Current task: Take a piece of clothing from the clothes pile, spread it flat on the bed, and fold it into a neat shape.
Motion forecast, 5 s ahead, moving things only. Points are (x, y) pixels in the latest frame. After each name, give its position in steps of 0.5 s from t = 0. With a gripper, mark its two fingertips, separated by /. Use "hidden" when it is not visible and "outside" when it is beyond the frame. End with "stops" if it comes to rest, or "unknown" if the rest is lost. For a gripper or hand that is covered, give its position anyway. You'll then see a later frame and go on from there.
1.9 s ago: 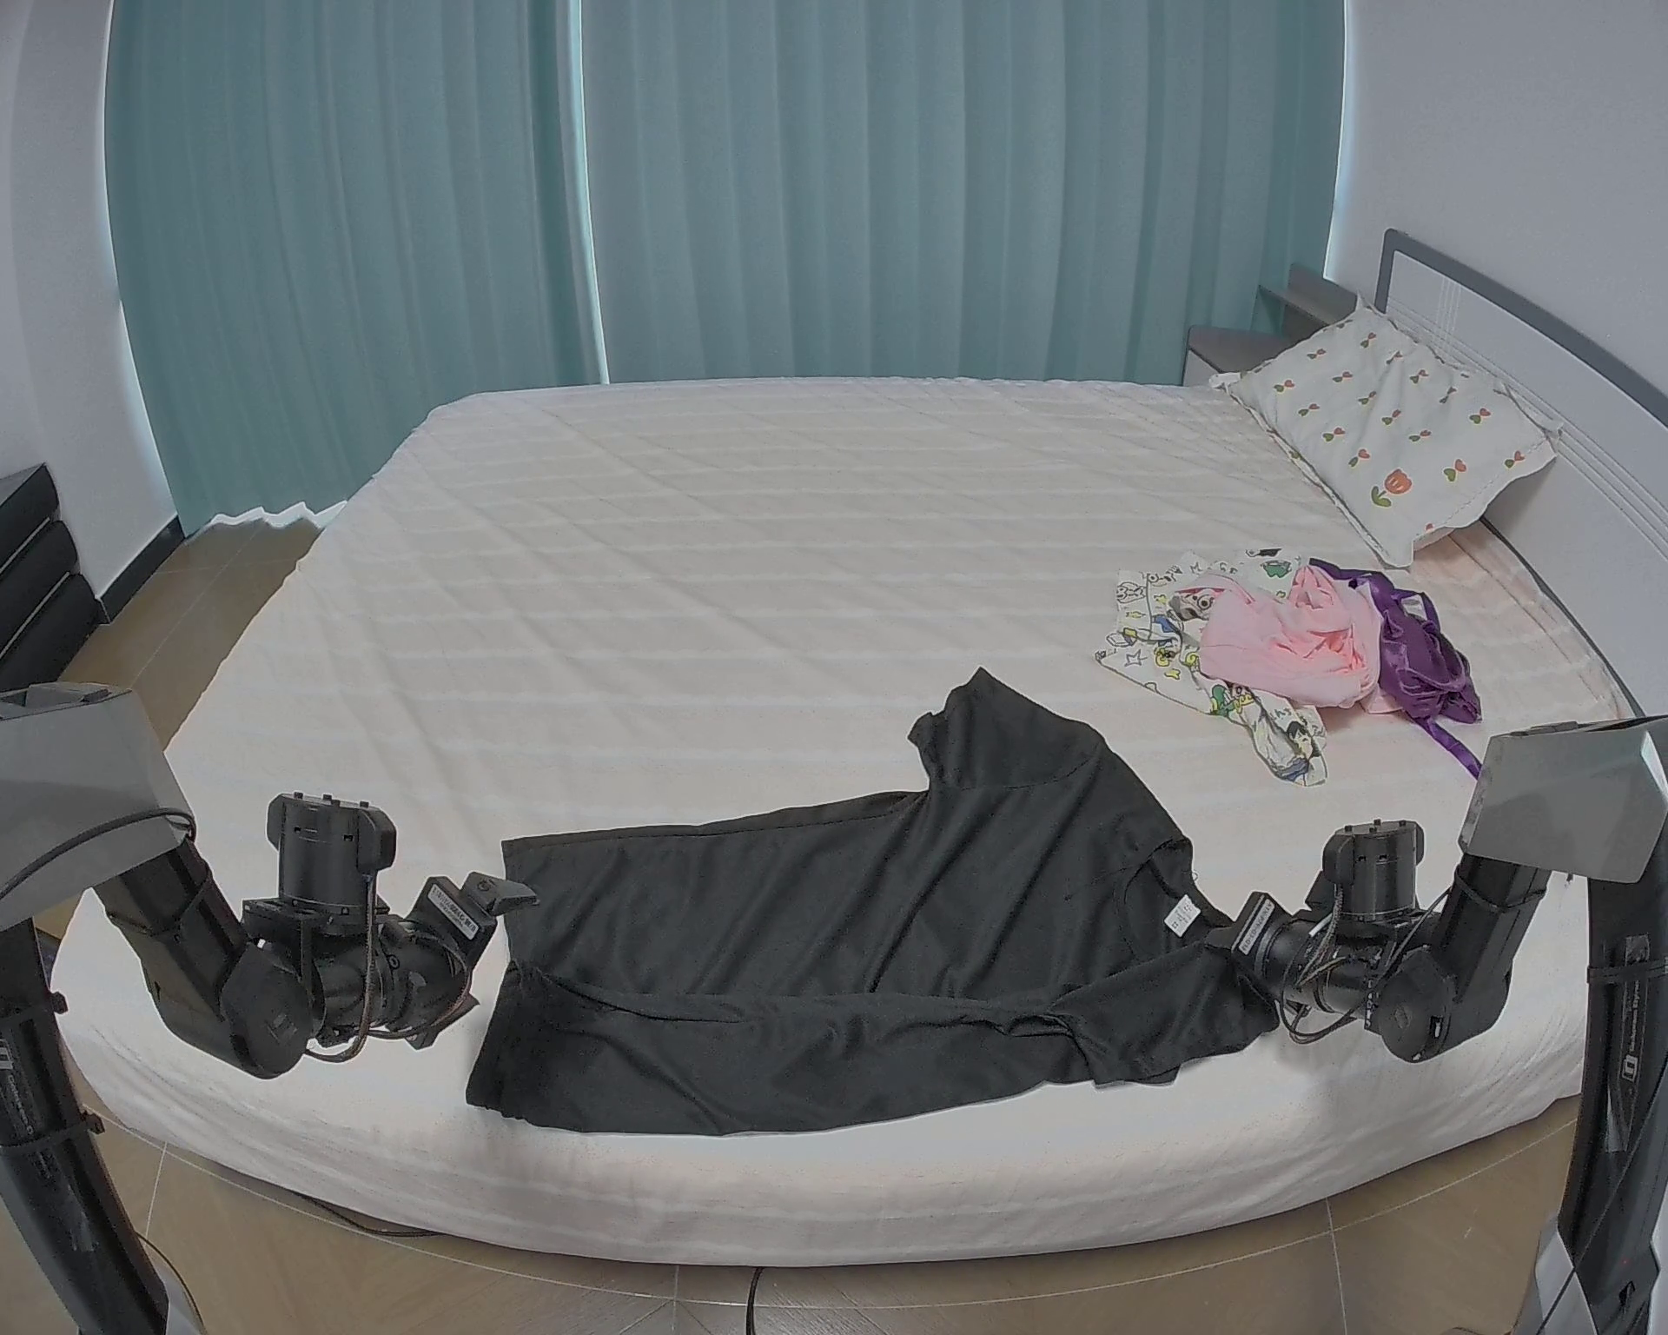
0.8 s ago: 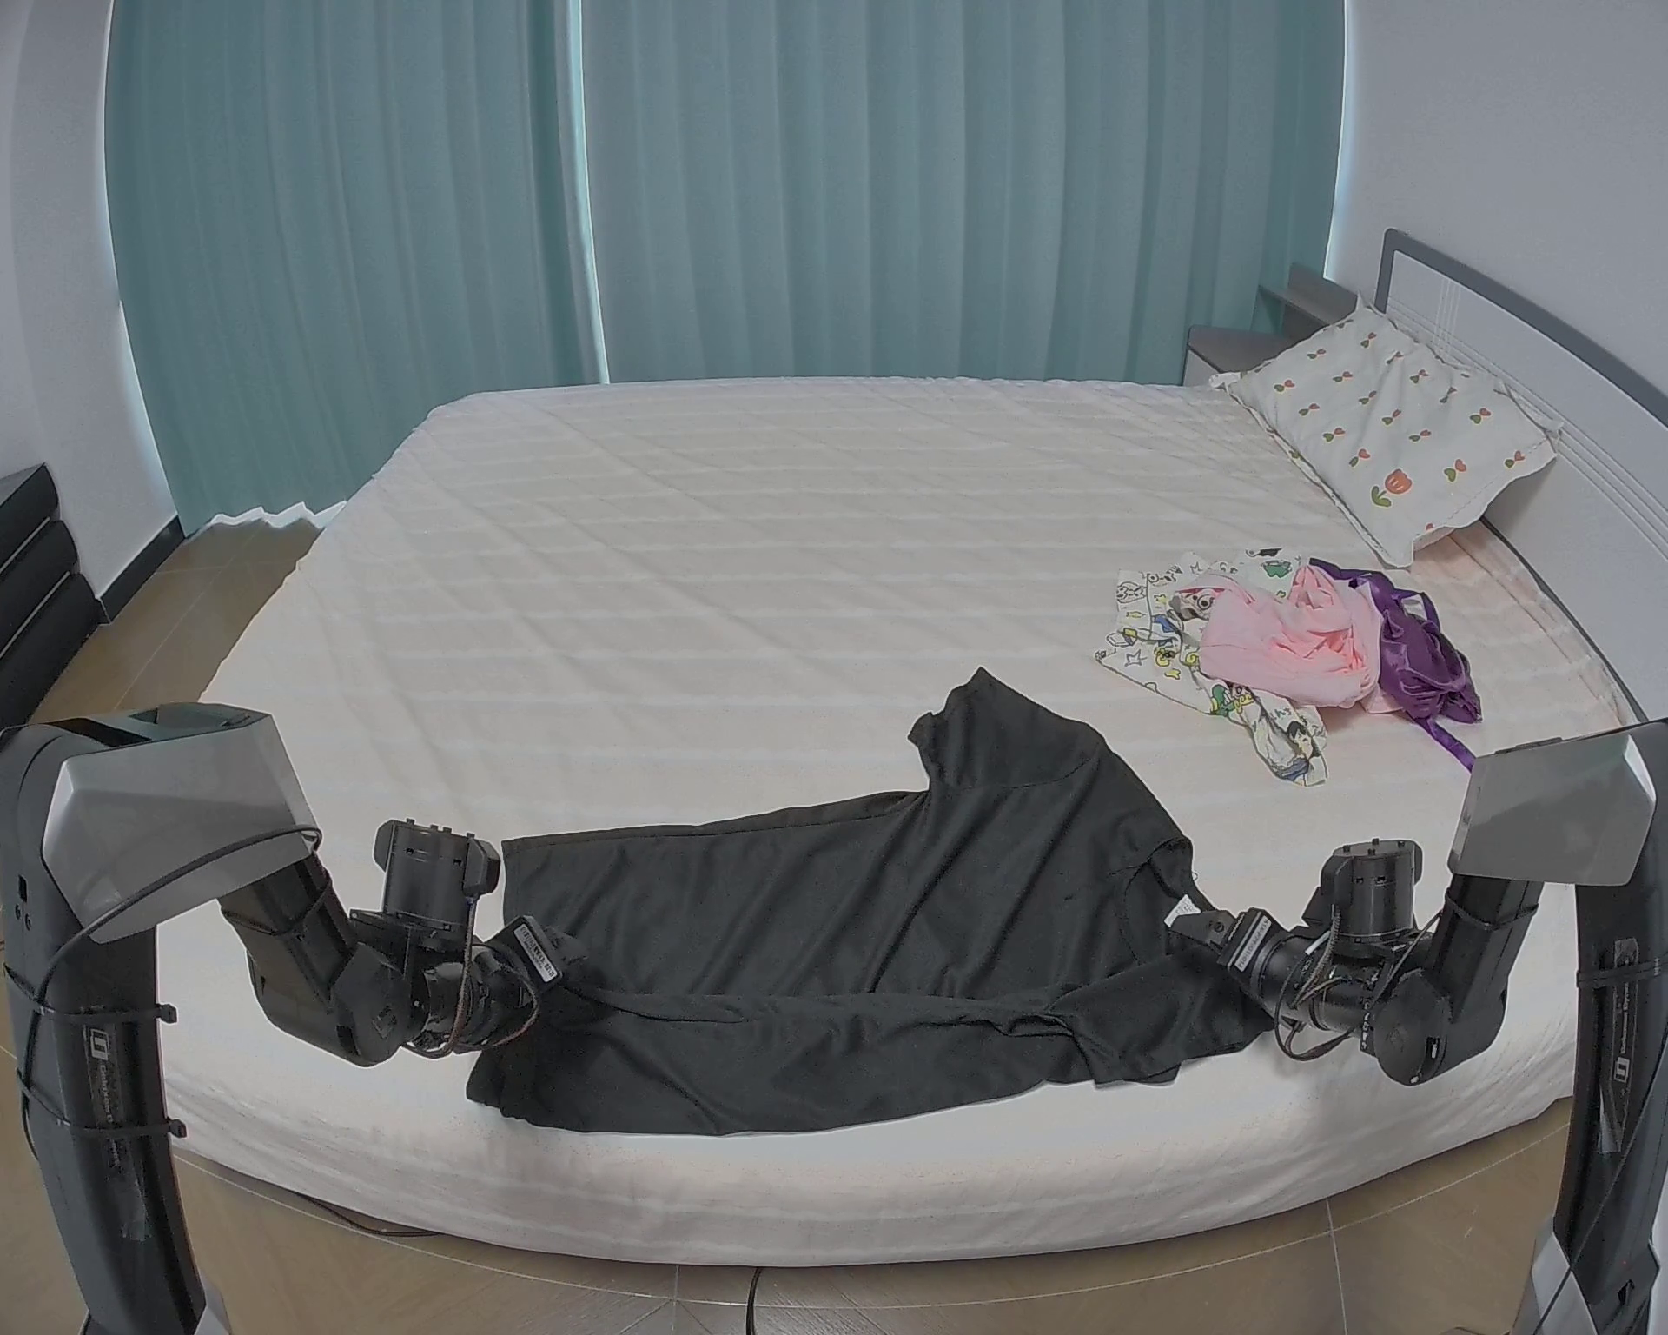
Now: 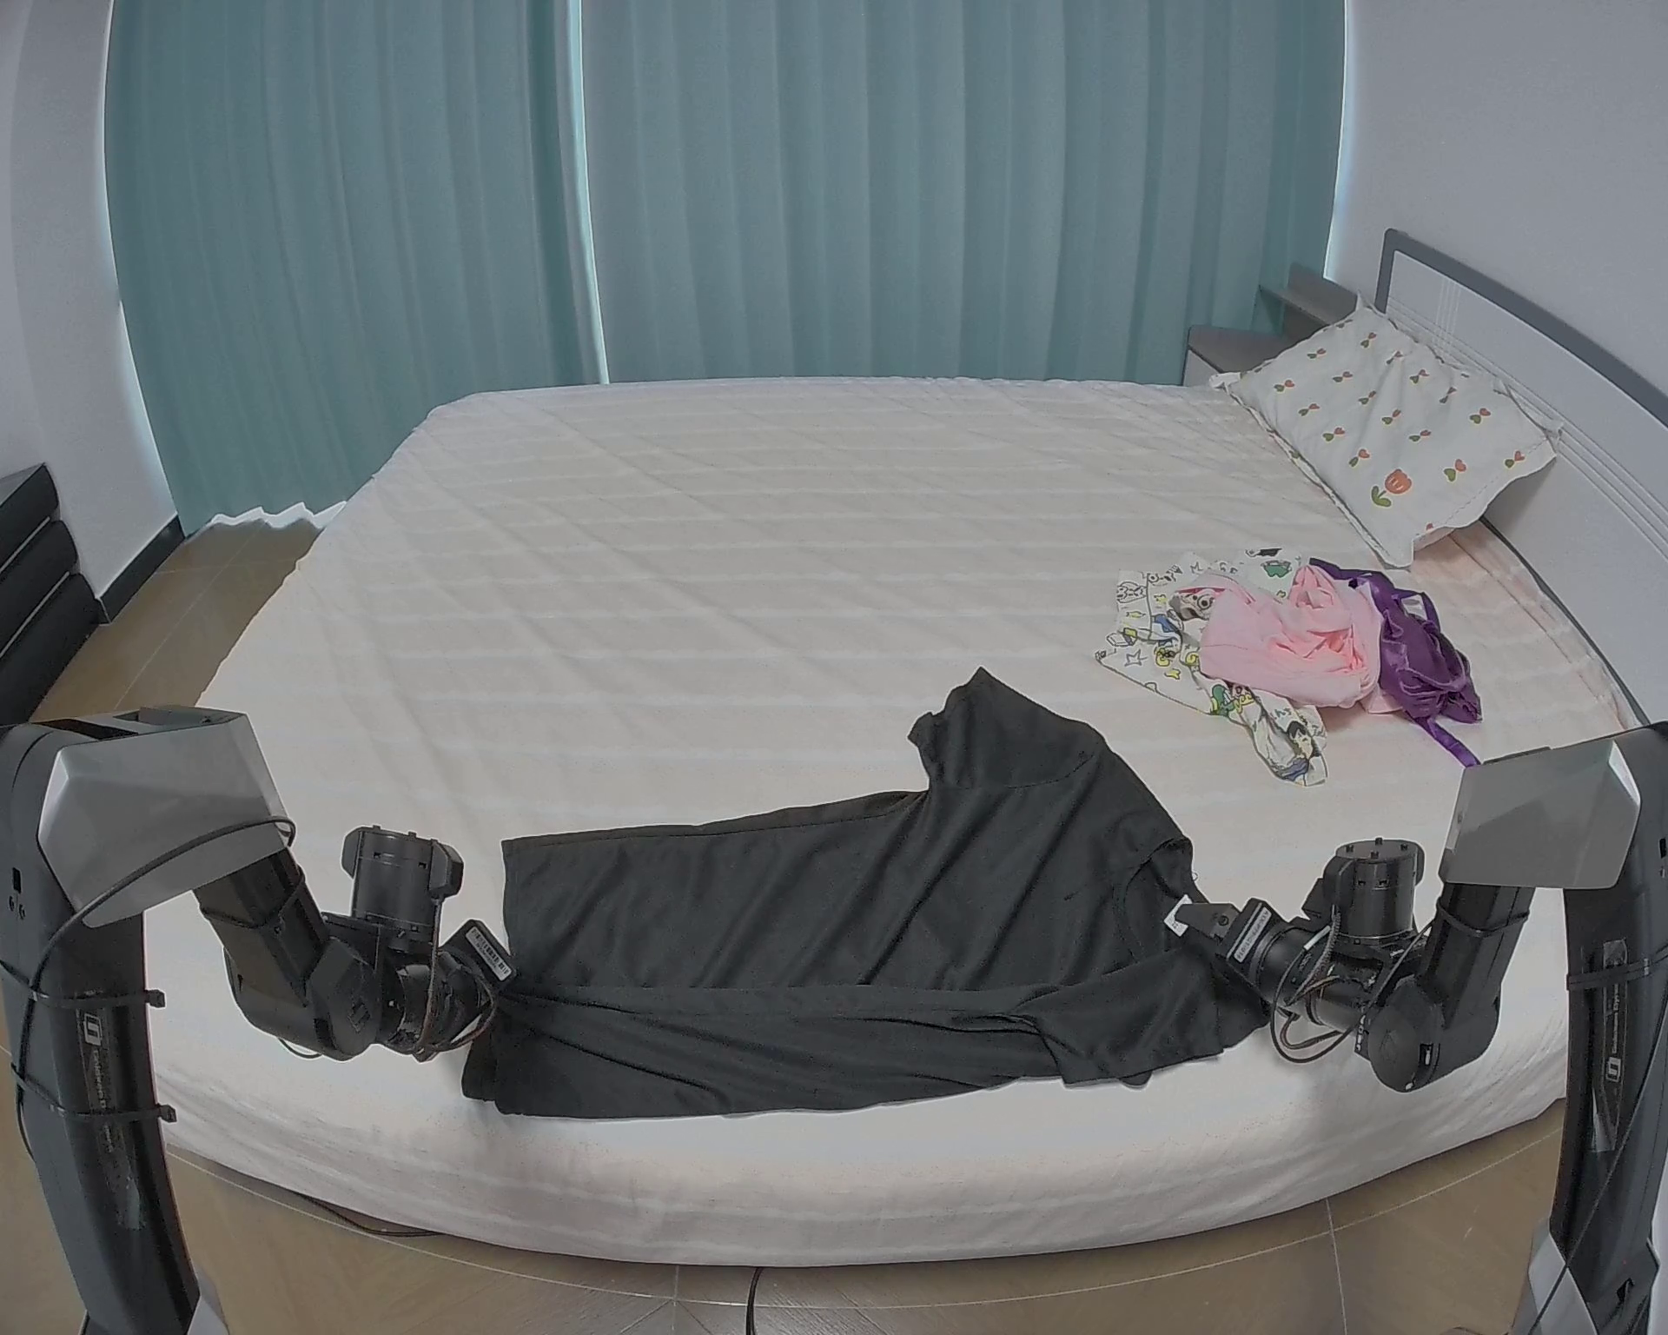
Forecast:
robot's left gripper: (486, 990)/(491, 986) (487, 990)/(491, 986) (487, 994)/(492, 990) (488, 989)/(492, 985) (487, 988)/(492, 983) (485, 1002)/(490, 998) (484, 1025)/(489, 1021) (489, 977)/(493, 972) (486, 987)/(506, 965) (449, 1039)/(524, 964) (470, 1069)/(558, 1007)
robot's right gripper: (1183, 909)/(1238, 959) (1209, 932)/(1212, 935) (1174, 917)/(1239, 947) (1156, 949)/(1220, 964) (1199, 960)/(1203, 961) (1211, 908)/(1214, 909) (1206, 890)/(1210, 892) (1208, 881)/(1211, 883) (1204, 884)/(1213, 889) (1209, 857)/(1260, 904) (1218, 852)/(1274, 906)

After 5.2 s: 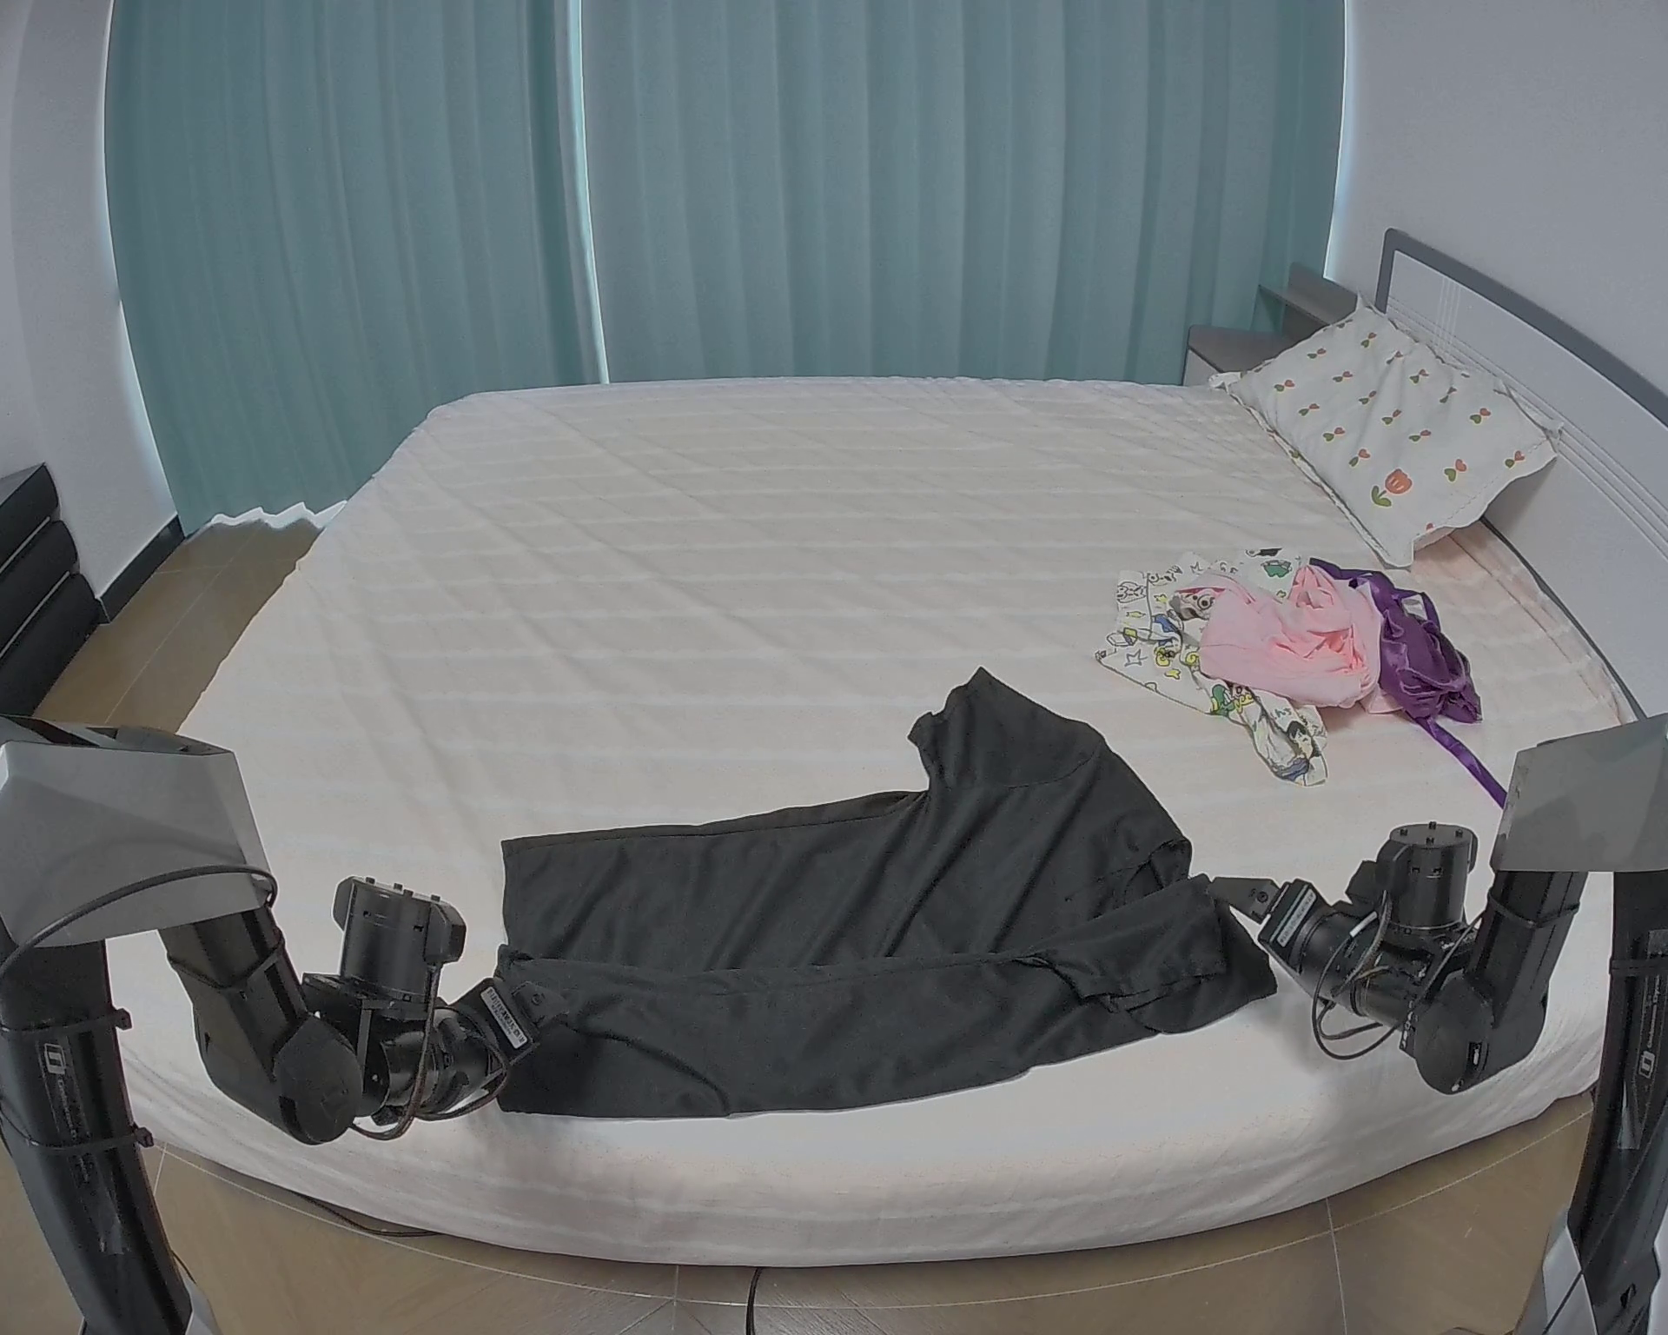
black T-shirt: (894, 931) (896, 990) (899, 1012) (897, 996) (897, 990) stops
robot's left gripper: (472, 1071)/(560, 1008) (466, 1083)/(543, 1009) (464, 1095)/(541, 1021) (467, 1066)/(542, 989) (485, 1051)/(565, 982) (497, 1022)/(502, 1017) (489, 1022)/(493, 1017) (490, 1019)/(494, 1014) (486, 1009)/(490, 1005) (463, 1038)/(483, 1020) (444, 1060)/(517, 988)
robot's right gripper: (1214, 884)/(1272, 944) (1213, 920)/(1264, 992) (1216, 926)/(1266, 997) (1210, 931)/(1261, 1001) (1201, 939)/(1254, 1007) (1210, 929)/(1268, 991) (1188, 940)/(1263, 967) (1177, 954)/(1220, 962) (1217, 912)/(1221, 914) (1209, 921)/(1219, 924) (1201, 894)/(1255, 934)

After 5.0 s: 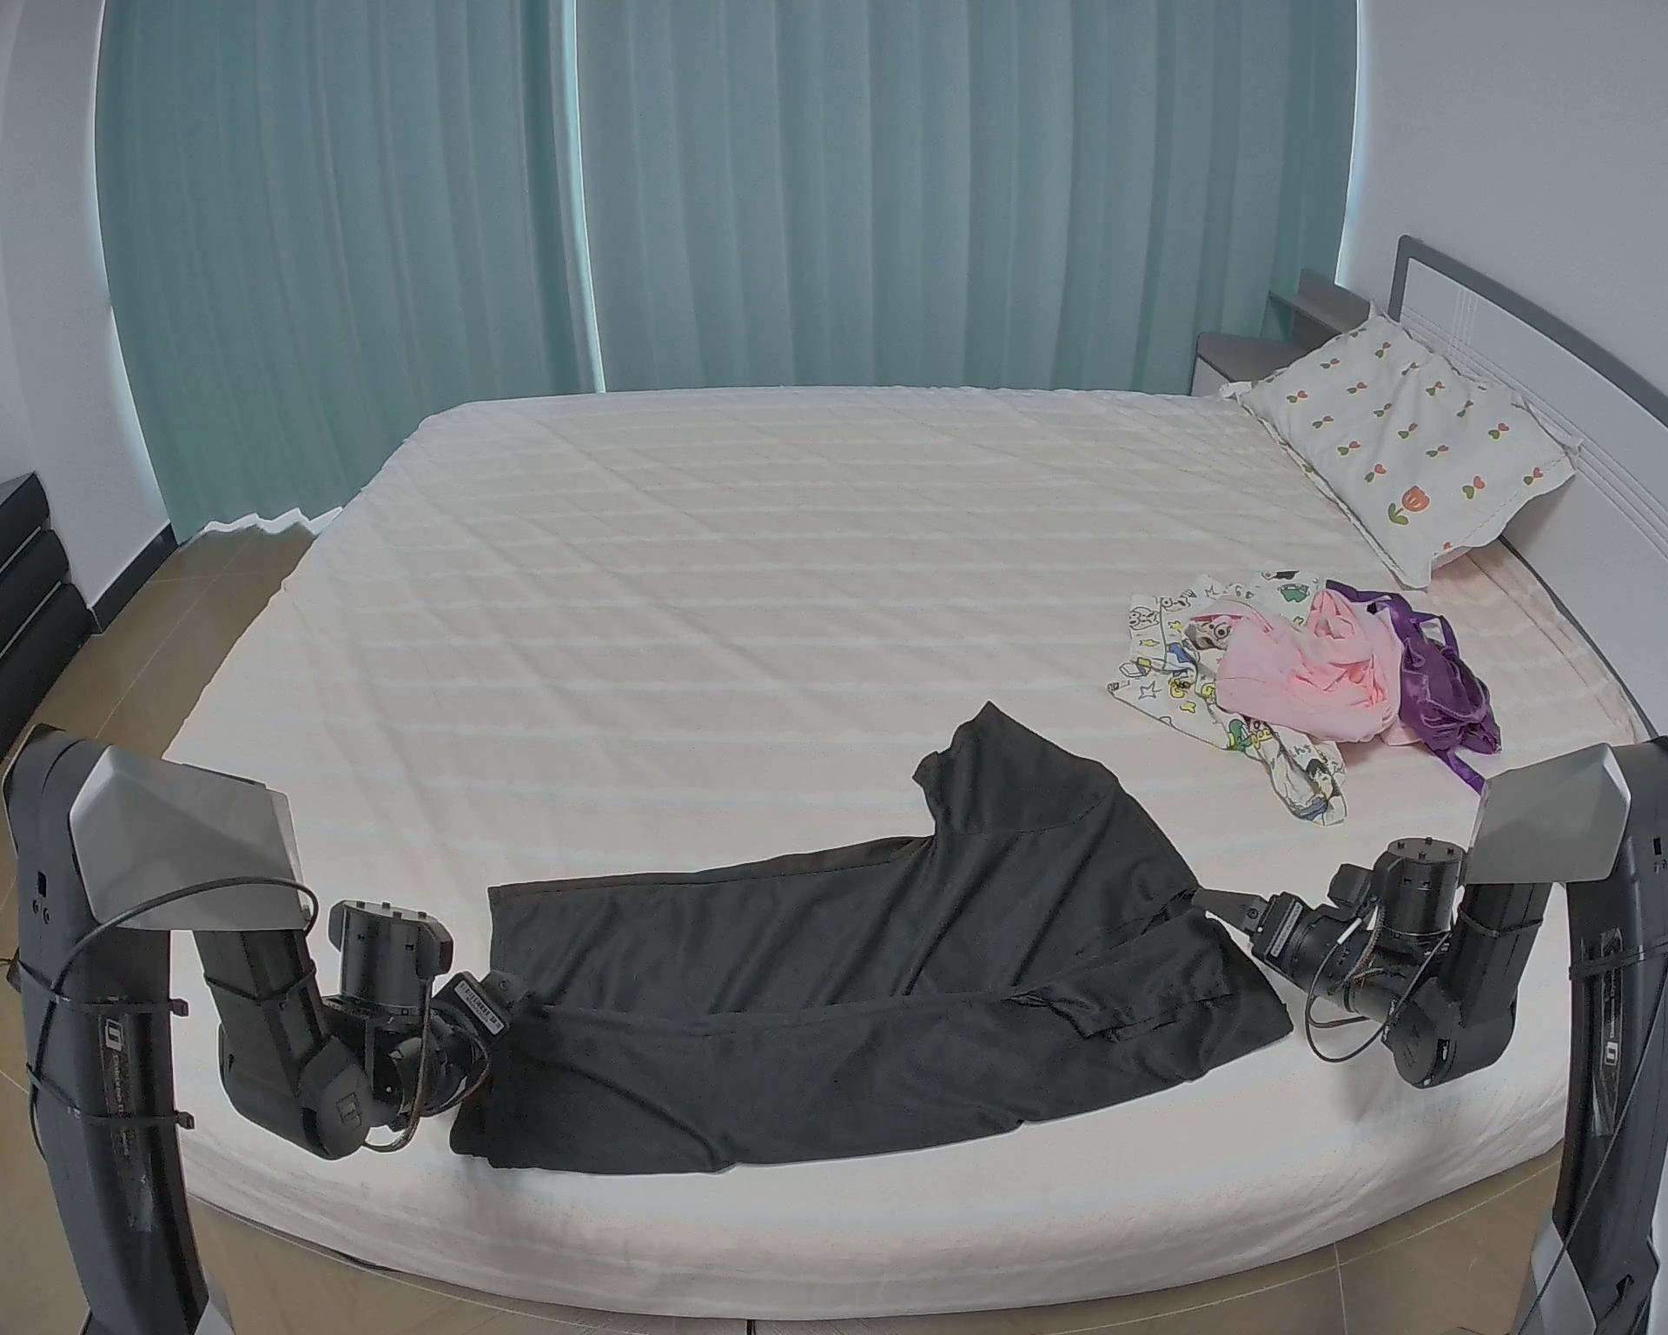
black T-shirt: (897, 978) (895, 945) (894, 913) (891, 900) (891, 900) (889, 900) (889, 900) (889, 900) (889, 900) (890, 907) (890, 920)
robot's left gripper: (444, 1060)/(517, 988) (442, 1069)/(514, 1003) (451, 1091)/(527, 1021) (469, 1076)/(550, 1009) (508, 1049)/(513, 1046) (491, 1083)/(497, 1080) (494, 1081)/(499, 1077) (496, 1077)/(501, 1073) (496, 1073)/(501, 1069) (488, 1062)/(493, 1059) (472, 1080)/(477, 1077)
robot's right gripper: (1201, 894)/(1255, 934) (1204, 892)/(1257, 934) (1215, 896)/(1263, 960) (1203, 927)/(1251, 998) (1208, 924)/(1253, 997) (1192, 947)/(1241, 1018) (1169, 941)/(1222, 1009) (1153, 932)/(1215, 993) (1181, 955)/(1186, 960) (1201, 974)/(1205, 978) (1206, 1011)/(1210, 1014)

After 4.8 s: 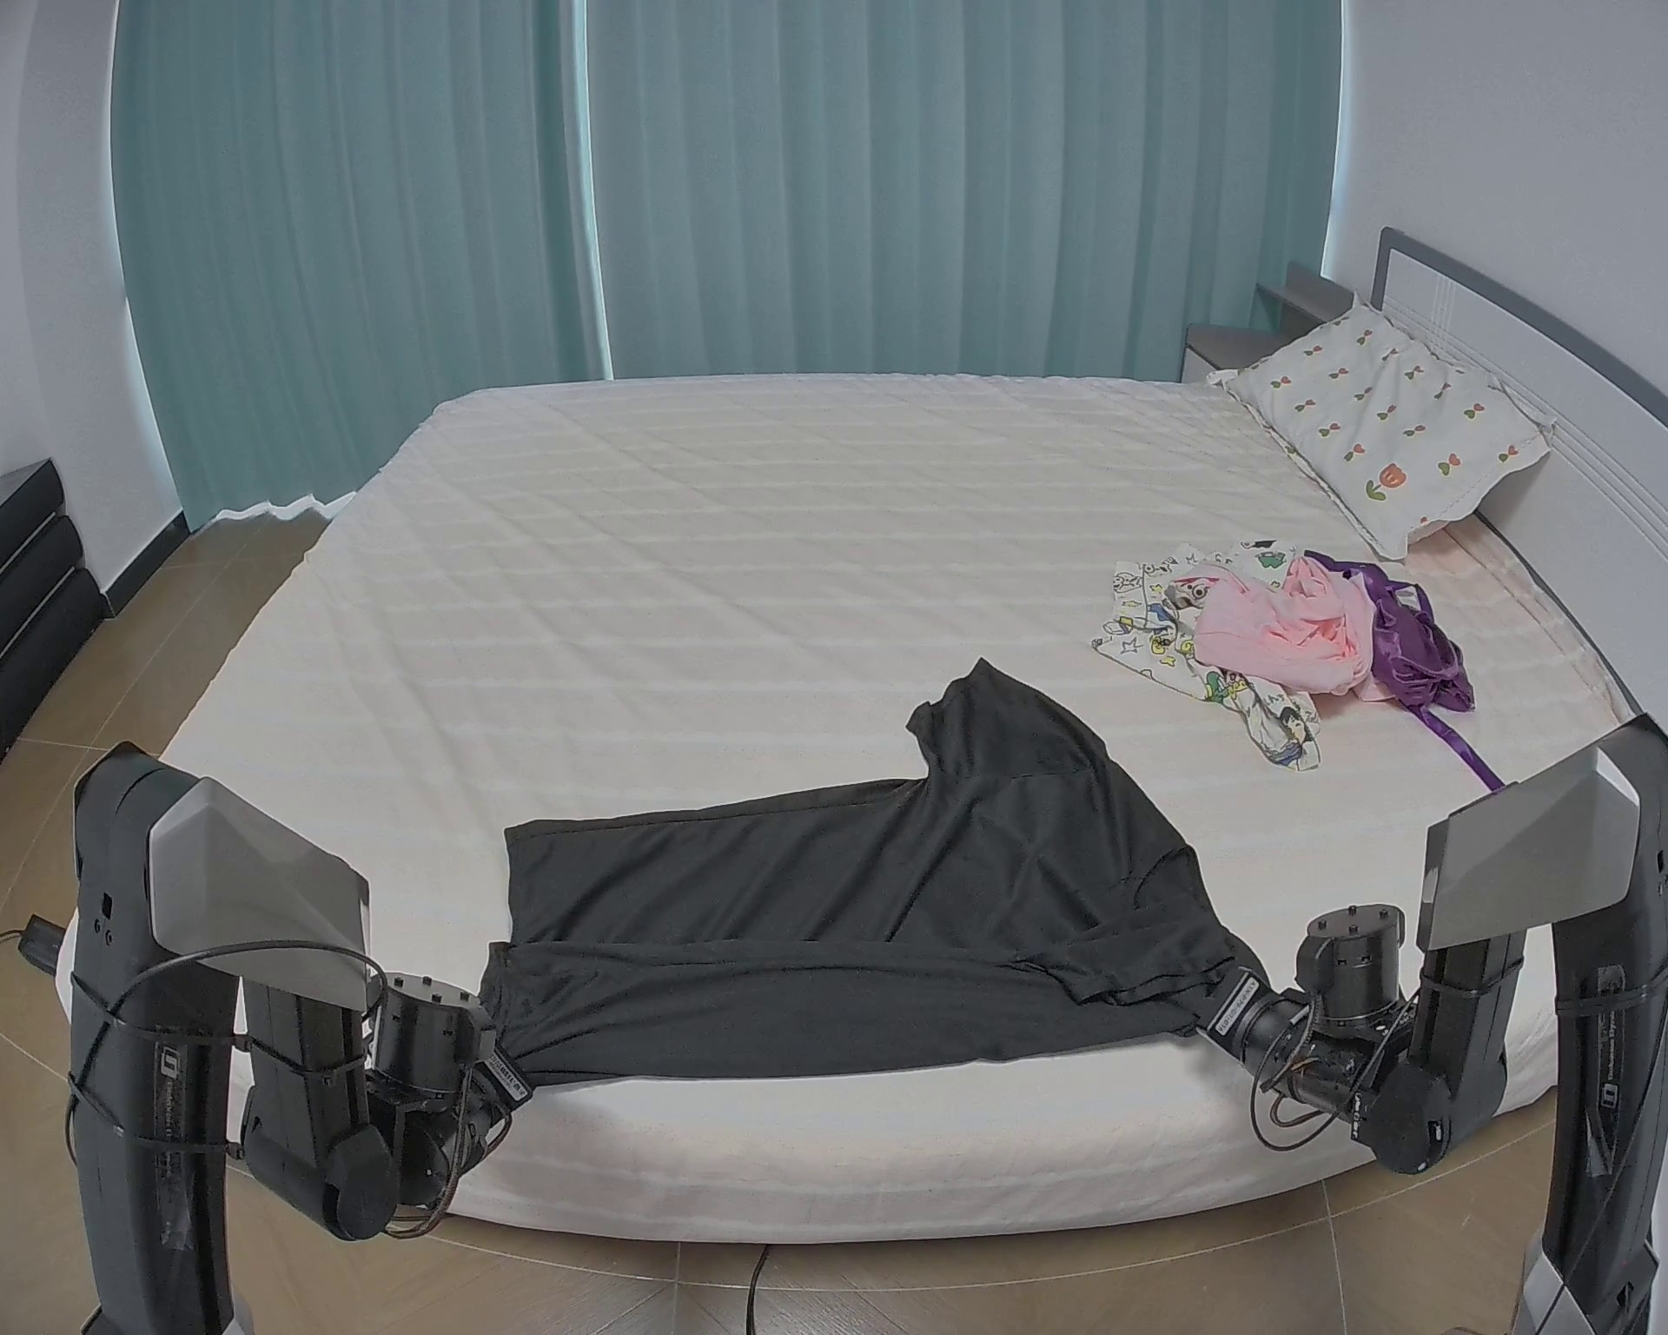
black T-shirt: (891, 913) (889, 931) (889, 933) (893, 986) (898, 1038) (902, 1081) (904, 1091) (904, 1093) (889, 1086) stops
robot's left gripper: (479, 1075)/(484, 1072) (479, 1100)/(485, 1096) (436, 1131)/(528, 1078) (415, 1083)/(495, 1016) (409, 1073)/(487, 1005) (420, 1044)/(496, 973) (438, 1000)/(530, 962) (472, 993)/(514, 975) (467, 951)/(473, 947) stops
robot's right gripper: (1203, 1003)/(1208, 1007) (1217, 1016)/(1222, 1019) (1195, 983)/(1264, 1036) (1243, 911)/(1305, 976) (1244, 904)/(1305, 970) (1237, 912)/(1299, 977) (1223, 920)/(1287, 983) (1213, 921)/(1276, 982) (1149, 873)/(1218, 919) (1091, 857)/(1169, 872) (1078, 878)/(1132, 887)

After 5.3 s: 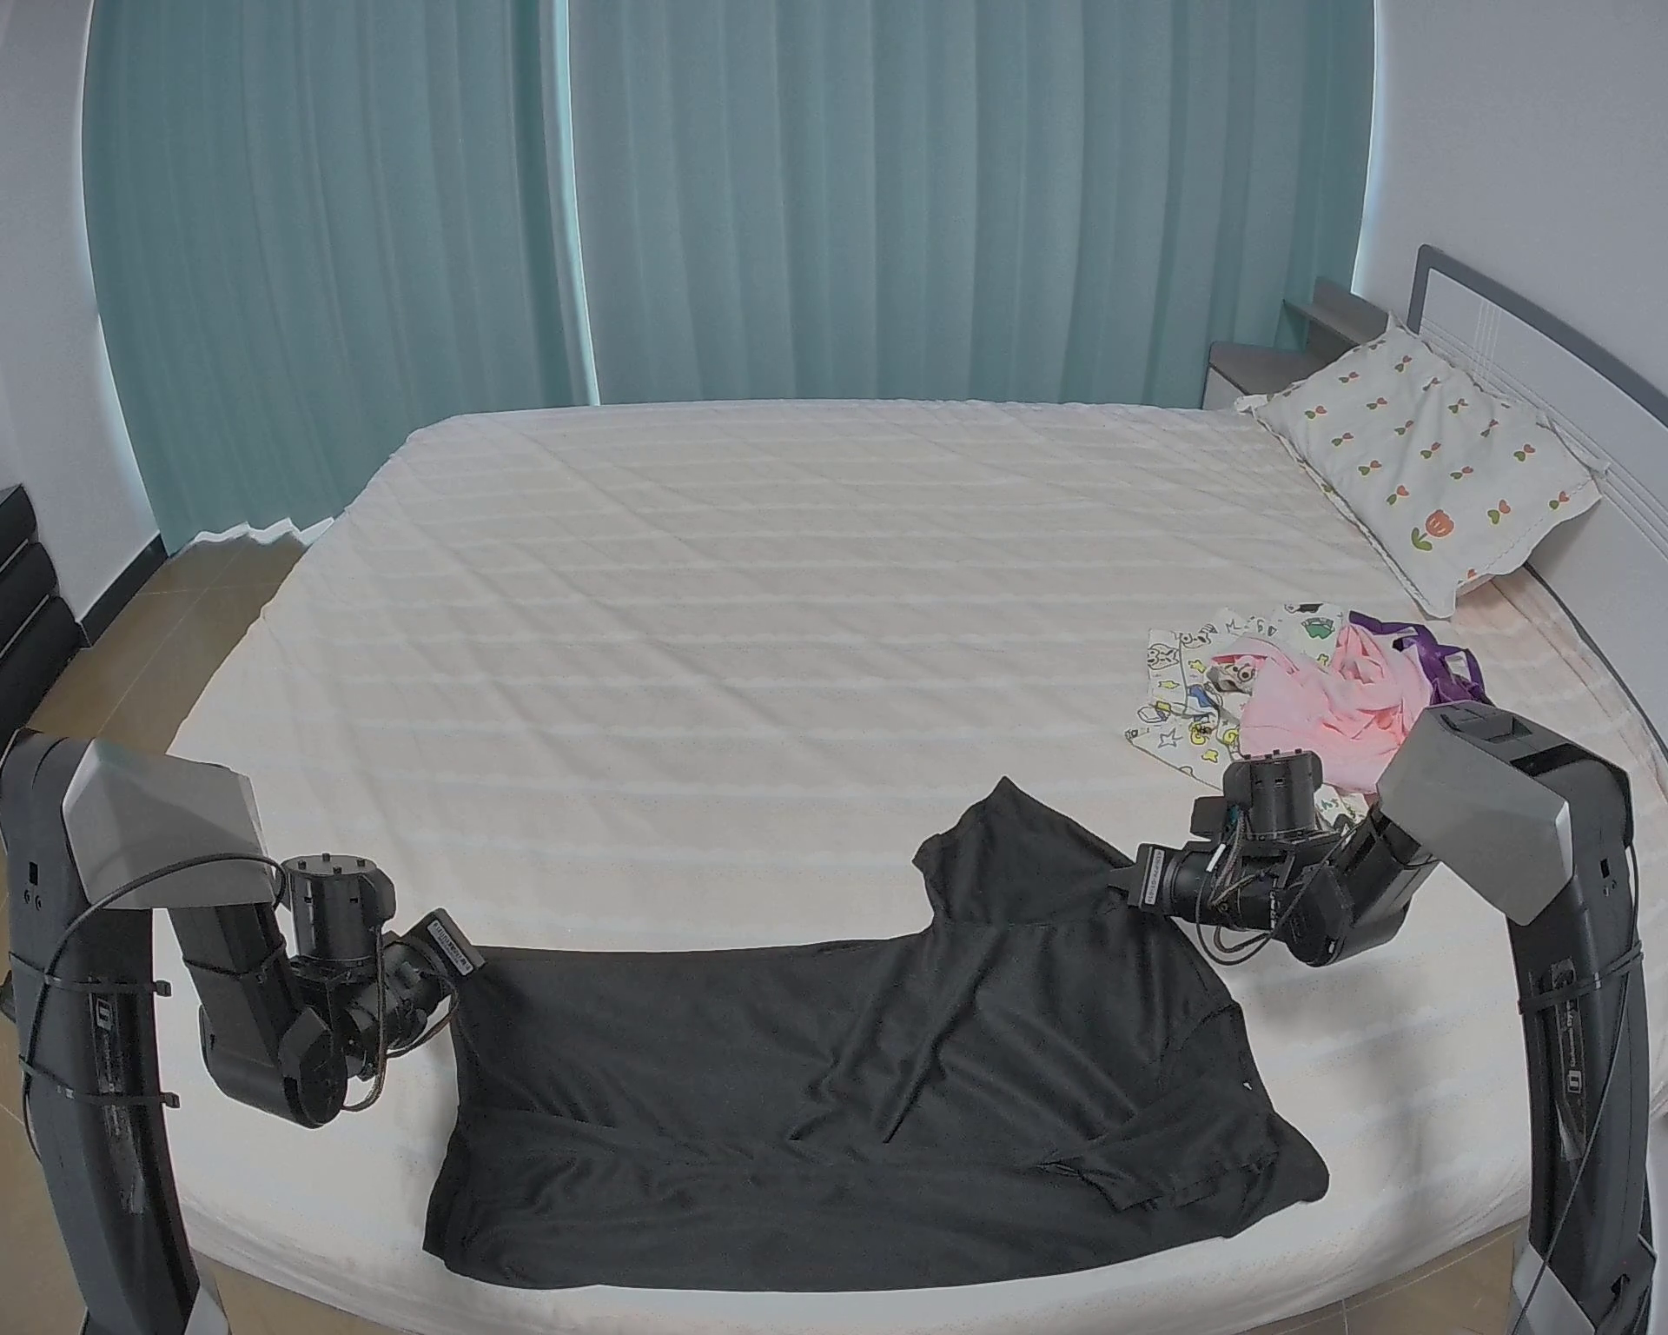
black T-shirt: (881, 1087) (873, 1072) (870, 1082) (867, 1092) (872, 1115) (878, 1130) (878, 1132) stops
robot's left gripper: (453, 947)/(458, 942) (425, 924)/(430, 919) (406, 907)/(411, 902) (404, 922)/(409, 918) (404, 992)/(410, 989) (408, 1085)/(462, 1068) (367, 1080)/(437, 1018) (399, 1079)/(446, 992) (409, 1101)/(461, 1017) stops
robot's right gripper: (1114, 875)/(1119, 876) (1149, 848)/(1154, 849) (1157, 825)/(1161, 826) (1181, 859)/(1185, 861) (1199, 989)/(1204, 989) (1177, 1060)/(1236, 1056) (1164, 987)/(1236, 1003) (1107, 1005)/(1181, 1018) (1115, 1020)/(1184, 1031) (1183, 1060)/(1187, 1060) (1203, 1109)/(1207, 1108)

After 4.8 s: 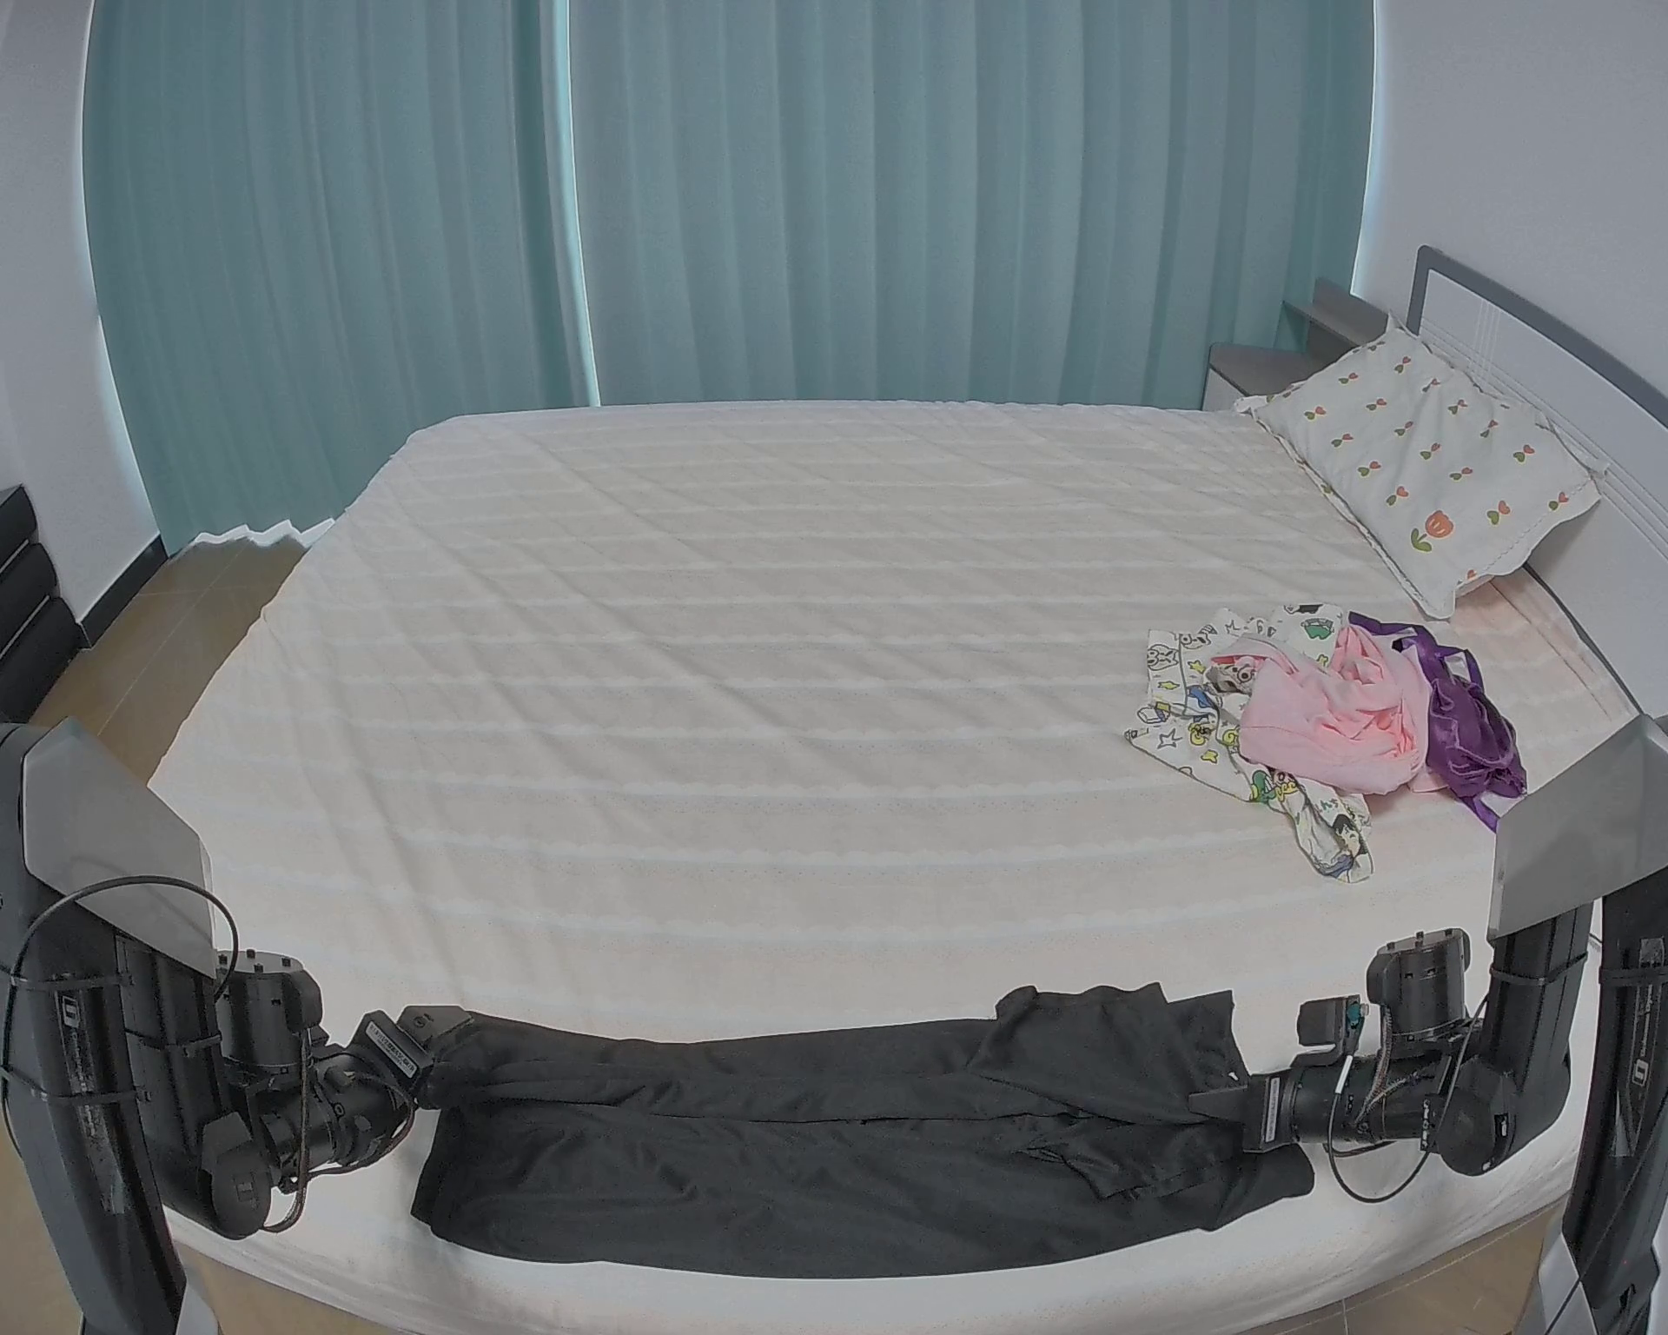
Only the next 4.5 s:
black T-shirt: (868, 1139) (868, 1139) (868, 1139) (867, 1123) (866, 1096) (865, 1074) stops
robot's left gripper: (410, 1103)/(462, 1019) (411, 1104)/(463, 1020) (415, 1105)/(468, 1023) (416, 1107)/(469, 1024) (414, 1111)/(468, 1029) (411, 1149)/(491, 1090) (435, 1157)/(496, 1116) (436, 1182)/(442, 1179) (385, 1199)/(480, 1164) (398, 1106)/(492, 1063)
robot's right gripper: (1194, 1097)/(1198, 1096) (1181, 1104)/(1236, 1093) (1176, 1007)/(1237, 1031) stops

